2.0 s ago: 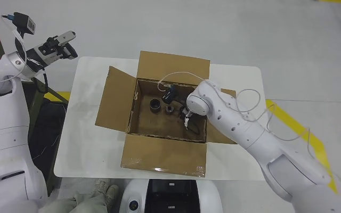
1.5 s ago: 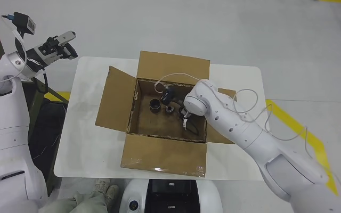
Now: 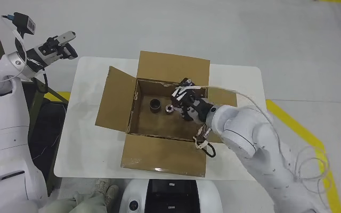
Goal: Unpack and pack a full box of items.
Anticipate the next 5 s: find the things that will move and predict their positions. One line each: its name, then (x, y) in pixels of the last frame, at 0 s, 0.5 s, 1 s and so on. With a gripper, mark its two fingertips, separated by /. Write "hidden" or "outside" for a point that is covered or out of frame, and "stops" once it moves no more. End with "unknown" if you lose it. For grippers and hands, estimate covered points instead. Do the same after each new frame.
large silver metal cylinder: (180, 102) (204, 104) (216, 104) (219, 104) (233, 103) (247, 102) (258, 102) (256, 105) (253, 107) (252, 109) (252, 110)
robot's right gripper: (176, 107)/(187, 95) (200, 108)/(215, 98) (210, 108)/(225, 99) (210, 108)/(225, 99) (210, 108)/(225, 99) (232, 100)/(248, 95) (256, 100)/(271, 100) (253, 100)/(265, 102) (250, 103)/(262, 107) (249, 105)/(260, 109) (245, 102)/(266, 109)

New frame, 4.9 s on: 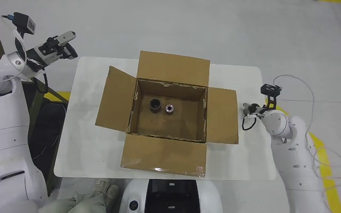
robot's right gripper: (244, 103)/(265, 110) (255, 93)/(284, 102) (241, 88)/(277, 88) (202, 96)/(238, 83) (181, 106)/(211, 88) (181, 106)/(211, 88) (167, 119)/(188, 91) (161, 118)/(178, 92) (162, 118)/(177, 95) (163, 115)/(175, 98) (163, 115)/(173, 101)

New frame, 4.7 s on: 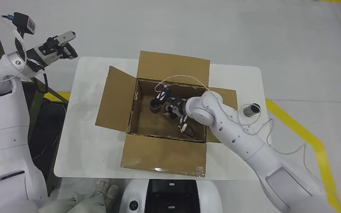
small silver metal socket: (169, 109) (169, 109) (169, 108) (178, 105) (190, 103) (213, 104) (231, 109) (240, 117) (248, 123) stops
robot's right gripper: (163, 115)/(174, 99) (165, 112)/(171, 103) (165, 109)/(168, 104) (168, 106)/(172, 101) (188, 102)/(193, 96) (211, 102)/(217, 98) (234, 107)/(241, 104) (249, 116)/(256, 115) (244, 121)/(250, 120) stops

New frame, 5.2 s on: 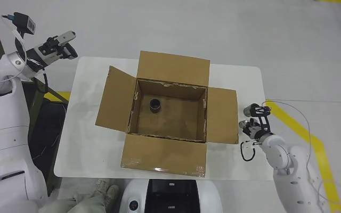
robot's right gripper: (242, 122)/(248, 122) (243, 121)/(249, 121) (244, 121)/(249, 121) (240, 121)/(253, 121) (244, 120)/(260, 121) (244, 113)/(266, 113) (227, 103)/(252, 97) (187, 103)/(209, 90) (162, 110)/(178, 94) (152, 113)/(165, 97) (149, 111)/(163, 94)

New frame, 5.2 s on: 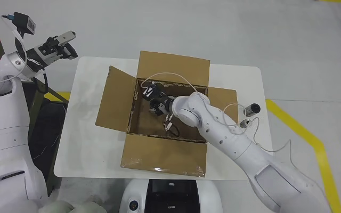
dark metal cylinder: (155, 105) (155, 105) (155, 103) (162, 101) (180, 100) (190, 101) (194, 102) (210, 107) (248, 117) (258, 129) (249, 136)
robot's right gripper: (149, 110)/(163, 94) (150, 108)/(159, 98) (150, 106)/(158, 97) (155, 106)/(163, 96) (173, 103)/(183, 93) (186, 104)/(197, 95) (186, 104)/(197, 95) (203, 108)/(215, 100) (241, 117)/(255, 112) (252, 128)/(265, 126) (244, 134)/(256, 133)

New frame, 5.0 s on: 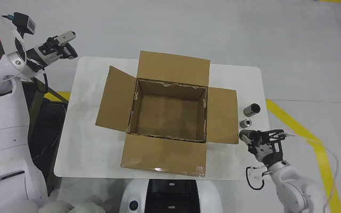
dark metal cylinder: (249, 136) (247, 137) (245, 135) (245, 134) (245, 134) (245, 134) (245, 134) (245, 133) (247, 135) (255, 129) (252, 113)
robot's right gripper: (244, 134)/(256, 133) (240, 135)/(252, 134) (239, 133)/(251, 132) (235, 133)/(257, 132) (245, 138)/(275, 137) (237, 140)/(265, 137) (234, 137)/(260, 134) (236, 133)/(253, 132) (242, 134)/(252, 132) (250, 127)/(261, 125) (251, 112)/(265, 108)

